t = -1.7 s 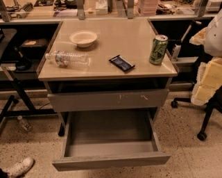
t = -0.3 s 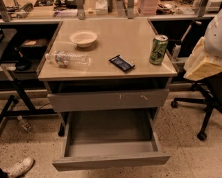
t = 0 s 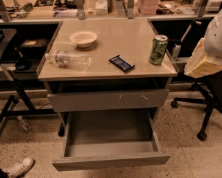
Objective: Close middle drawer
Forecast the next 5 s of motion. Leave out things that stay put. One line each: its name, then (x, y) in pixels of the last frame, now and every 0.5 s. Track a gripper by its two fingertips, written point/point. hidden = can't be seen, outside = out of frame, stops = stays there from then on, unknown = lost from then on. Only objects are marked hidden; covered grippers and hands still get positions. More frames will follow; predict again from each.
robot gripper: (186, 68)/(185, 74) (183, 77)/(183, 83) (174, 102)/(173, 107) (164, 128)/(163, 133) (160, 141)/(159, 146) (151, 155)/(150, 159) (144, 164)/(143, 168) (140, 169)/(139, 173) (137, 168)/(136, 171) (134, 165)/(132, 168) (133, 163)/(132, 167)

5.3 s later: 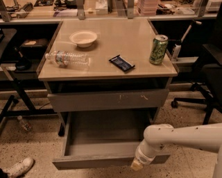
gray wooden drawer: (110, 135) (110, 135) (110, 129) (110, 124) (110, 124) (110, 124) (110, 124) (110, 123) (110, 121) (110, 120) (110, 117)
robot gripper: (133, 163)/(132, 167) (134, 162)/(131, 171) (136, 156)/(130, 176) (138, 152)/(130, 177) (136, 156)/(131, 174) (134, 161)/(132, 168) (131, 155)/(130, 159) (130, 150)/(129, 153) (130, 146)/(129, 149) (131, 145)/(130, 149) (132, 142)/(129, 154)

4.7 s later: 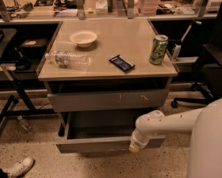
gray wooden drawer: (110, 120) (109, 116) (109, 112) (109, 112) (109, 112) (109, 112) (109, 112) (109, 112) (109, 111) stops
robot gripper: (131, 145)/(130, 149) (132, 141)/(129, 157) (134, 136)/(127, 164) (133, 137)/(127, 162) (132, 140)/(128, 157) (131, 144)/(129, 151) (129, 142)/(128, 145) (127, 136)/(126, 139) (126, 132)/(125, 135) (125, 130)/(124, 132) (125, 130)/(124, 132)

